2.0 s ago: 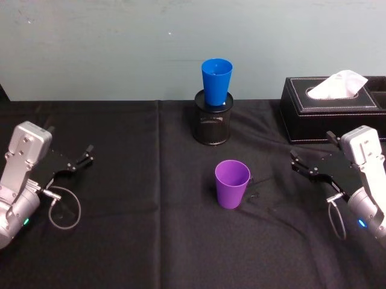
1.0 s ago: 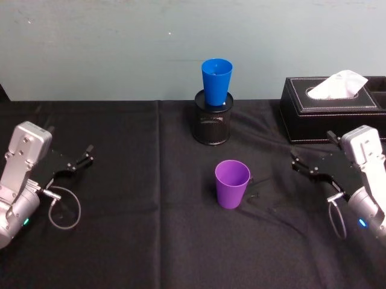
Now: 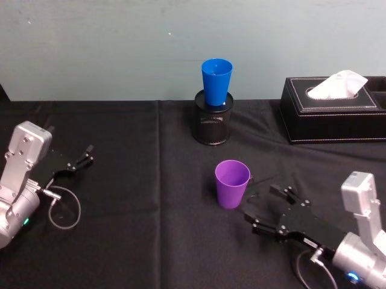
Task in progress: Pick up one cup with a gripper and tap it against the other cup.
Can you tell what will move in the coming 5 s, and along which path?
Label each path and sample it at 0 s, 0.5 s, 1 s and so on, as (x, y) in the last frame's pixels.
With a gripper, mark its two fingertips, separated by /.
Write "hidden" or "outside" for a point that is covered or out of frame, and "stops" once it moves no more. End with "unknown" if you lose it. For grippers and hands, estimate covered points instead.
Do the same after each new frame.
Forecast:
purple plastic cup: (232, 183) (232, 183) (232, 183) (232, 181) (232, 170) (232, 147) (230, 136) stops
robot's right gripper: (247, 214)/(272, 188) (222, 194)/(247, 169) (215, 188)/(240, 164) (217, 185)/(237, 166) (218, 164)/(237, 147) (218, 141)/(238, 125) (213, 132)/(233, 115) stops

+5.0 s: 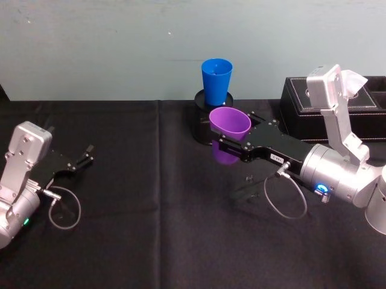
purple plastic cup: (229, 134) (229, 134) (229, 134) (229, 134) (225, 133) (220, 124) (216, 106) (220, 99) (222, 93) stops
robot's right gripper: (214, 132)/(234, 115) (214, 132)/(234, 115) (214, 132)/(234, 115) (214, 132)/(234, 115) (211, 132)/(231, 116) (207, 122)/(226, 108) (203, 103)/(223, 90) (208, 92)/(228, 81) (207, 85)/(227, 74) stops

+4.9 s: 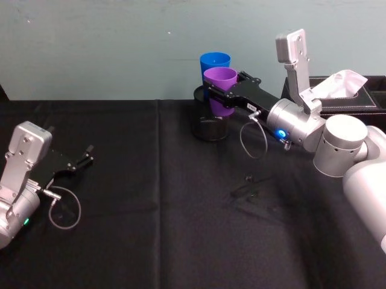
purple plastic cup: (221, 90) (221, 90) (221, 90) (221, 90) (221, 90) (221, 90) (221, 91) (218, 95) (216, 107) (215, 133) (219, 159)
robot's right gripper: (207, 83)/(226, 73) (207, 83)/(227, 73) (207, 83)/(227, 73) (207, 83)/(227, 73) (207, 83)/(227, 73) (207, 83)/(227, 73) (207, 83)/(227, 73) (207, 83)/(227, 73) (199, 104)/(219, 92) (202, 129)/(221, 115) (204, 159)/(224, 143)

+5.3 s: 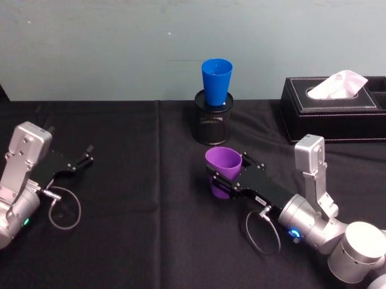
purple plastic cup: (223, 172) (223, 179) (221, 179) stops
robot's right gripper: (209, 167)/(228, 153) (208, 175)/(227, 161) (207, 176)/(227, 160) (205, 178)/(230, 158) (207, 160)/(233, 140) (244, 130)/(279, 120) (260, 145)/(294, 140) stops

